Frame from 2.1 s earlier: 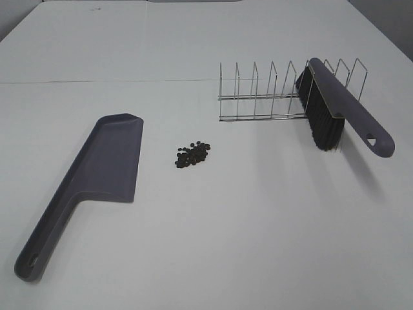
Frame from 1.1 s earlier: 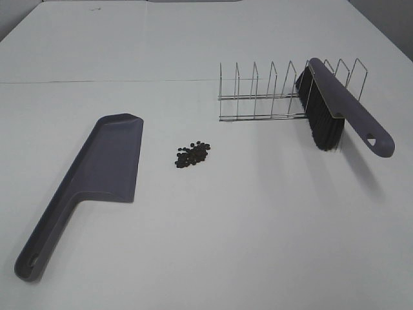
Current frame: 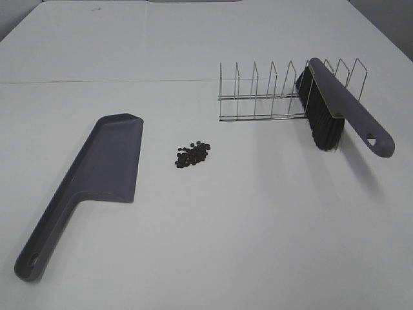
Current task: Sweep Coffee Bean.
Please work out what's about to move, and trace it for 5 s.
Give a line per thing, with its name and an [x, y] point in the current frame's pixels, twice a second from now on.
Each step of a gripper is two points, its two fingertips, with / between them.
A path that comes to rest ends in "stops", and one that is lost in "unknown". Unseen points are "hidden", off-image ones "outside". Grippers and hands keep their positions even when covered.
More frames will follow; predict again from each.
left gripper: outside outside outside outside outside outside [0, 212]/[68, 219] [14, 211]/[81, 215] [24, 212]/[87, 216] [36, 214]/[76, 219] [44, 214]/[68, 218]

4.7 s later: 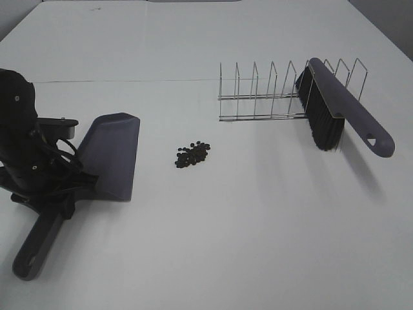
dark purple dustpan: [86, 180] [85, 180] [78, 173] [71, 181] [68, 194] [67, 198] [66, 199] [66, 200] [66, 200] [72, 196] [87, 189]
purple brush with black bristles: [338, 108] [338, 108] [338, 108] [338, 108] [338, 108] [338, 108] [338, 108] [336, 109] [336, 107] [334, 104] [327, 102]
left gripper: [44, 214]/[68, 218] [43, 214]/[67, 218] [31, 208]/[58, 212] [22, 214]/[51, 218] [18, 225]/[46, 230] [17, 228]/[45, 233] [16, 230]/[43, 235] [15, 231]/[43, 236] [15, 231]/[43, 236] [23, 227]/[50, 232] [40, 218]/[66, 223]
right gripper: outside outside outside outside outside [354, 80]/[399, 78] [322, 103]/[369, 99] [312, 114]/[348, 110] [321, 111]/[344, 109] [317, 109]/[343, 106] [307, 109]/[337, 104]

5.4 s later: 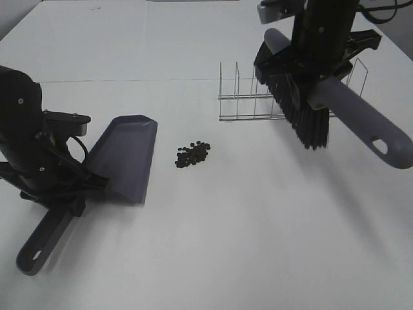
dark purple dustpan: [98, 182] [110, 185] stops
purple brush with black bristles: [322, 101] [300, 138] [257, 152] [219, 162] [177, 178] [144, 166] [155, 137] [197, 123] [309, 163] [363, 182] [362, 165]
pile of dark coffee beans: [192, 155] [192, 155] [192, 155] [192, 155] hidden hidden [107, 178] stops
left gripper: [54, 211]/[78, 216] [65, 213]/[87, 220] [65, 213]/[87, 220] [65, 213]/[87, 220] [65, 213]/[87, 220] [65, 213]/[87, 220] [65, 213]/[87, 220] [65, 213]/[87, 220] [65, 213]/[87, 220] [65, 214]/[87, 221] [64, 217]/[87, 223]
right gripper: [299, 108]/[332, 102] [280, 145]/[303, 139] [237, 155]/[257, 149] [201, 169]/[225, 163] [159, 181]/[189, 178] [130, 164]/[159, 165] [140, 143]/[170, 139] [180, 131]/[211, 125] [292, 172]/[323, 163] [348, 194]/[379, 185] [347, 175]/[376, 167]

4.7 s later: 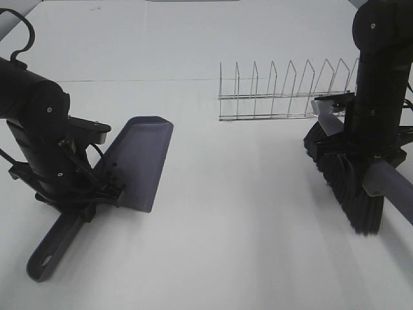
dark purple dustpan: [110, 186] [108, 189] [108, 189] [108, 189] [108, 189] [107, 190] [109, 187] [116, 171] [125, 158] stops
purple brush with black bristles: [368, 181] [356, 151] [347, 134] [337, 116] [337, 114] [337, 112] stops
pile of dark coffee beans: [106, 180] [105, 182] [105, 182] [105, 182] [105, 183] [104, 183] [104, 181] [105, 177] hidden hidden [119, 162]
left gripper: [65, 215]/[88, 222] [63, 218]/[86, 225] [63, 218]/[86, 225] [63, 218]/[86, 225] [63, 218]/[86, 226] [62, 219]/[85, 226] [64, 216]/[88, 223] [74, 200]/[97, 206] [84, 186]/[108, 191] [77, 177]/[114, 182] [49, 132]/[82, 136]
right gripper: [355, 195]/[386, 186] [341, 159]/[367, 152] [330, 141]/[355, 134] [320, 120]/[344, 115] [314, 107]/[341, 103] [307, 95]/[338, 91] [304, 72]/[339, 73] [318, 70]/[359, 77] [337, 106]/[382, 112] [354, 118]/[399, 125] [385, 99]/[412, 105]

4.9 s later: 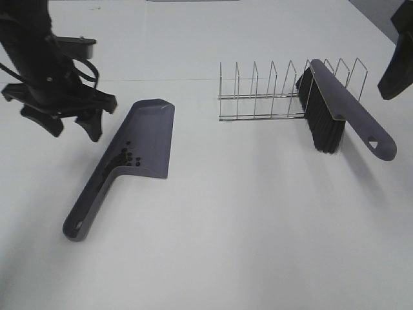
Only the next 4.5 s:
left gripper: [57, 136]/[96, 141] [0, 107]/[0, 107] outside outside outside outside outside outside outside outside

